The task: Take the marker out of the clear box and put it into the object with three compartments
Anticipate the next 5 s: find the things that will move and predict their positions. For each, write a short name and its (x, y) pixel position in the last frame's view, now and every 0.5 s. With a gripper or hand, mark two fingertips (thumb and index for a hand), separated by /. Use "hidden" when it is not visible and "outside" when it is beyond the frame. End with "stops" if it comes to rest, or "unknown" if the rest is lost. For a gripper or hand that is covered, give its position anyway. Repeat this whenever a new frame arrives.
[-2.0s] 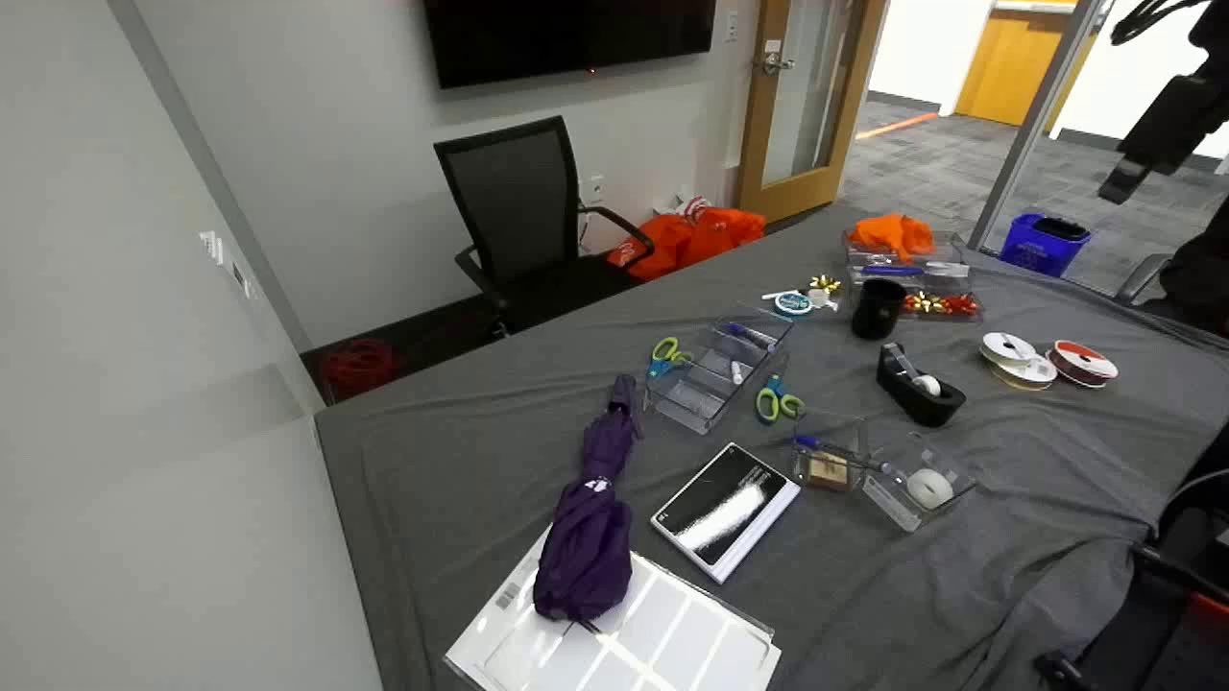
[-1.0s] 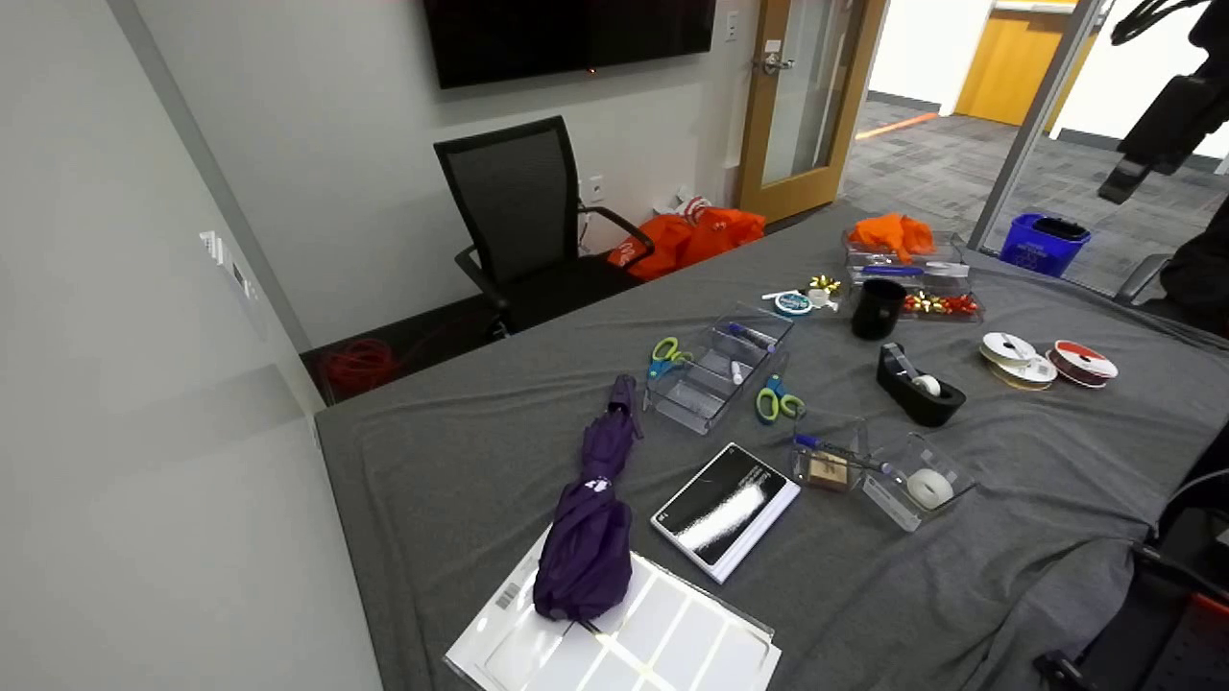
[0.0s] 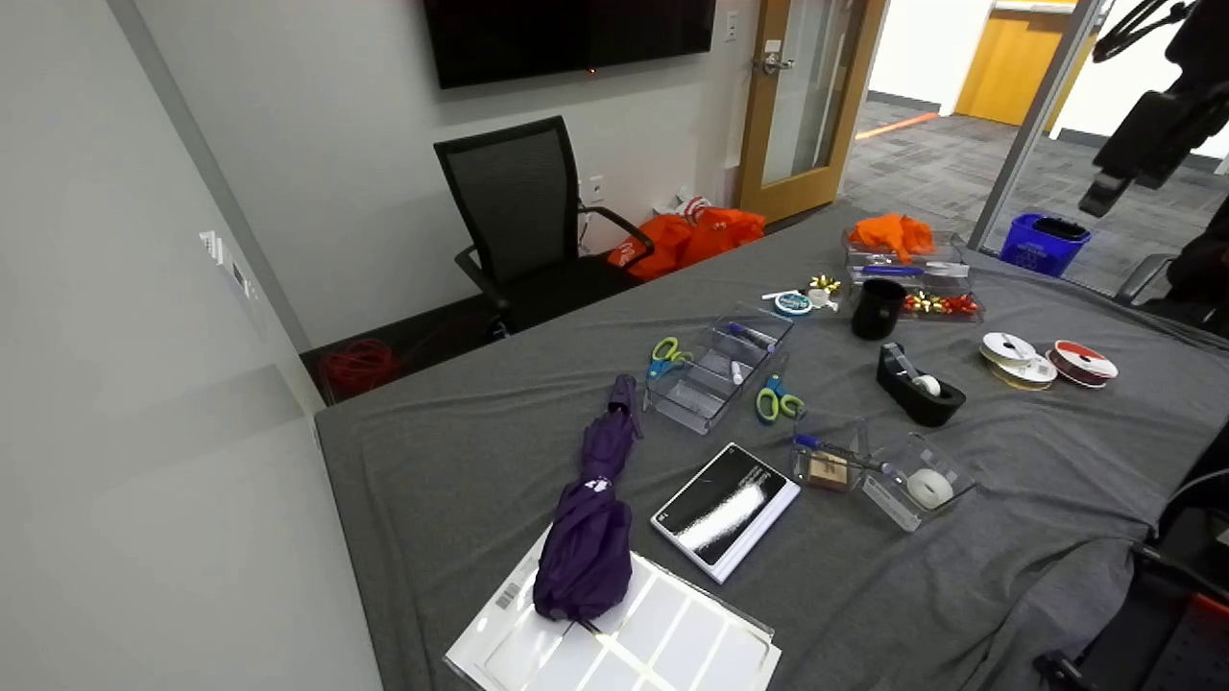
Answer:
gripper: (1142, 179)/(1093, 205) (1057, 231)/(1006, 251) (1000, 251)/(949, 269) (987, 256)/(936, 273) (919, 329)/(869, 342) (887, 394)/(837, 407) (865, 430)/(821, 443) (853, 447)/(821, 457) (862, 444)/(818, 461) (858, 453)/(829, 466) (865, 455)/(836, 470)

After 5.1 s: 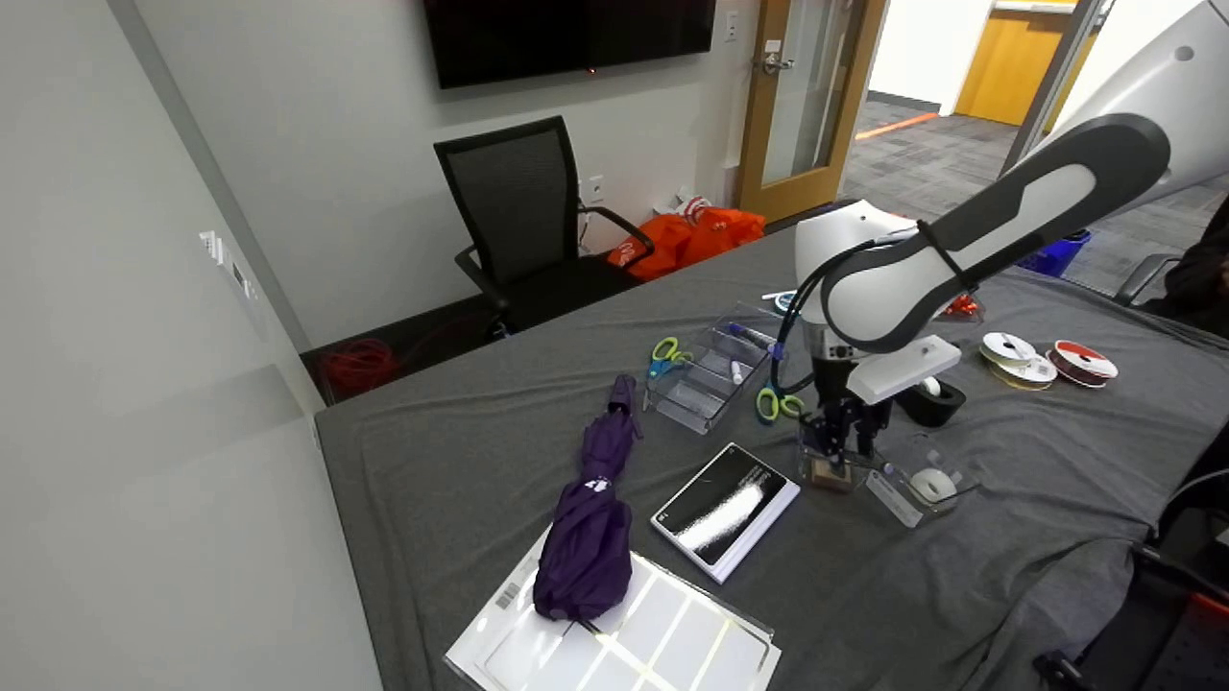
blue marker: (845, 451) (835, 440) (830, 428) (828, 409) (813, 361) (792, 322) stops
human hand: outside outside outside outside (1190, 175)/(1176, 185) (1140, 183)/(1109, 194) (1139, 194)/(1115, 205) (1138, 205)/(1122, 216) (1137, 212)/(1125, 223) (1136, 215)/(1124, 225) outside
gripper: (864, 457)/(838, 471) (856, 459)/(846, 464) (851, 446)/(842, 450) (853, 428)/(844, 432) (832, 377)/(822, 378) (798, 333)/(787, 332) (784, 339)/(774, 337) (774, 349)/(764, 348) (794, 339)/(785, 339) (809, 327)/(802, 330) (809, 330)/(801, 333)

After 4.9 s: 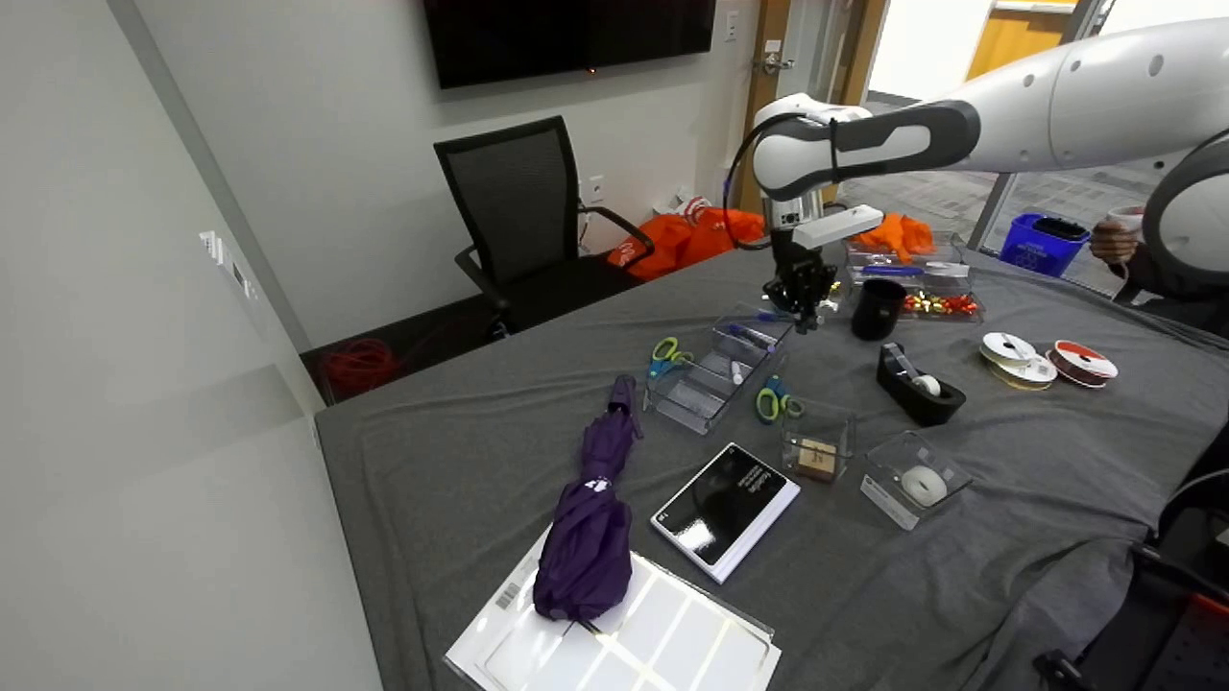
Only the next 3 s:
blue marker: (785, 319) (781, 323) (776, 328) (766, 334) stops
gripper: (810, 328)/(803, 331) (807, 331)/(799, 334) (805, 335)/(797, 338) (790, 344)/(782, 346) (786, 339)/(770, 344) (797, 327)/(760, 339) (802, 317)/(760, 329)

